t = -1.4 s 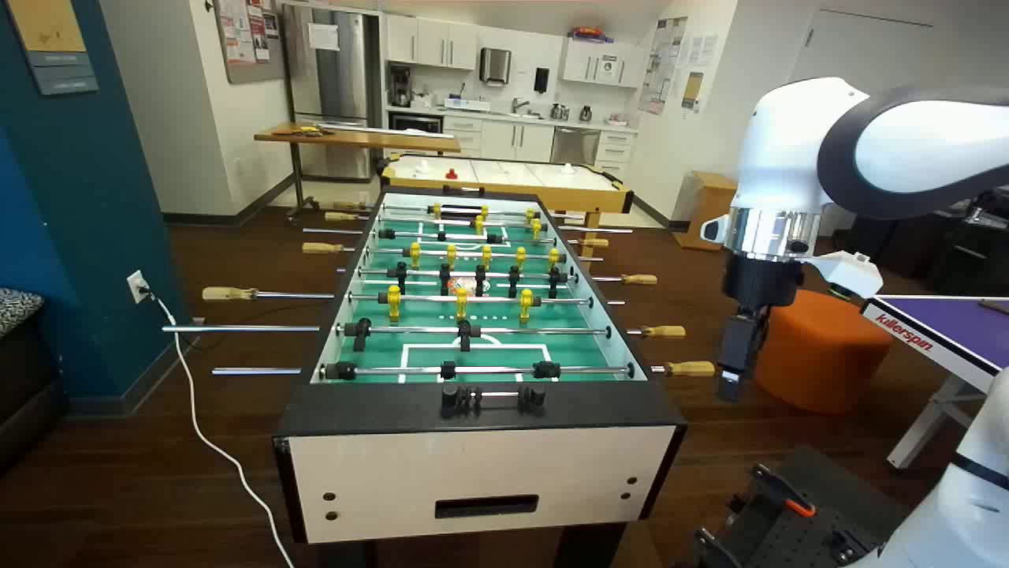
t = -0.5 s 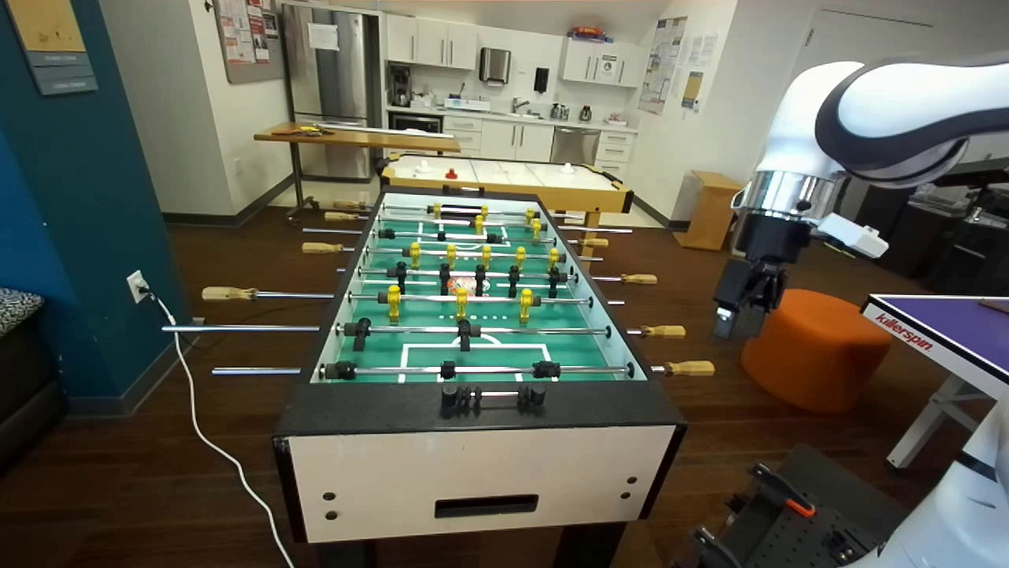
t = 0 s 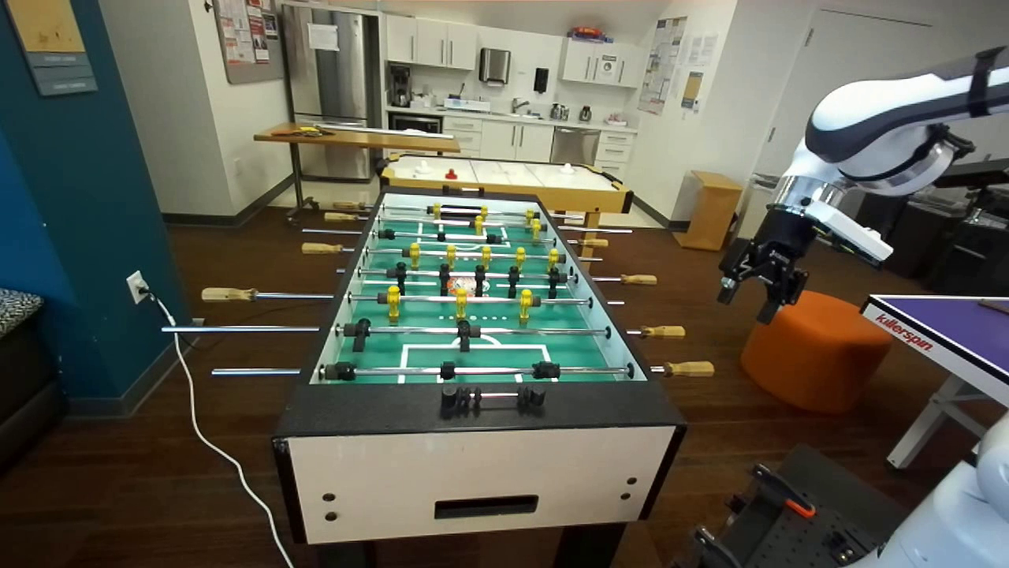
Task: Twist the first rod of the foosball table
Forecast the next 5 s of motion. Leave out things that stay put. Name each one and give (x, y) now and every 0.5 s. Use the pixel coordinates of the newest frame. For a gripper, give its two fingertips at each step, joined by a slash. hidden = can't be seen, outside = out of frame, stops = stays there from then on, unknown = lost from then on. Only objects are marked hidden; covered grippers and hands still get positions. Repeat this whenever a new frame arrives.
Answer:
gripper: (759, 321)/(724, 303) (757, 327)/(720, 309) (752, 320)/(716, 290) (737, 318)/(707, 280) (733, 321)/(703, 283) (744, 324)/(716, 287) (741, 337)/(717, 303) (740, 339)/(716, 306) (748, 343)/(723, 321) (749, 348)/(722, 332) (752, 345)/(722, 333)

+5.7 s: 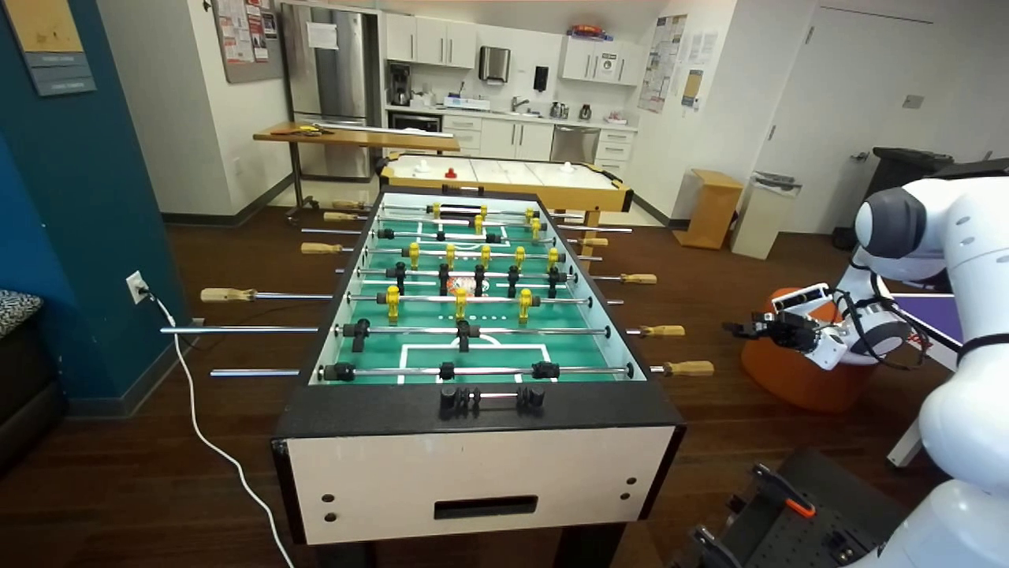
gripper: (751, 318)/(725, 326) (738, 322)/(723, 340) (737, 323)/(723, 342) (729, 333)/(717, 354) (716, 348)/(706, 370) (707, 356)/(696, 380) (711, 359)/(698, 383) (710, 361)/(698, 386) (707, 358)/(694, 382) (705, 356)/(692, 379) (697, 365)/(691, 376)

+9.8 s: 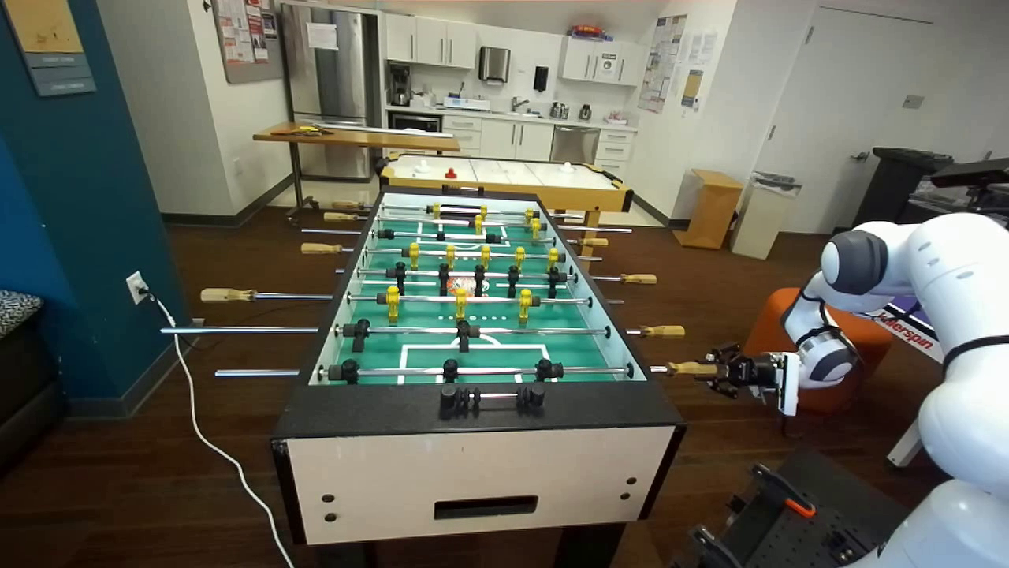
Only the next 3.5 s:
gripper: (698, 379)/(698, 364) (696, 378)/(700, 366) (696, 378)/(700, 367) (695, 376)/(702, 369) (695, 374)/(706, 368) (713, 365)/(722, 357) (725, 343)/(732, 335) (722, 336)/(726, 330)

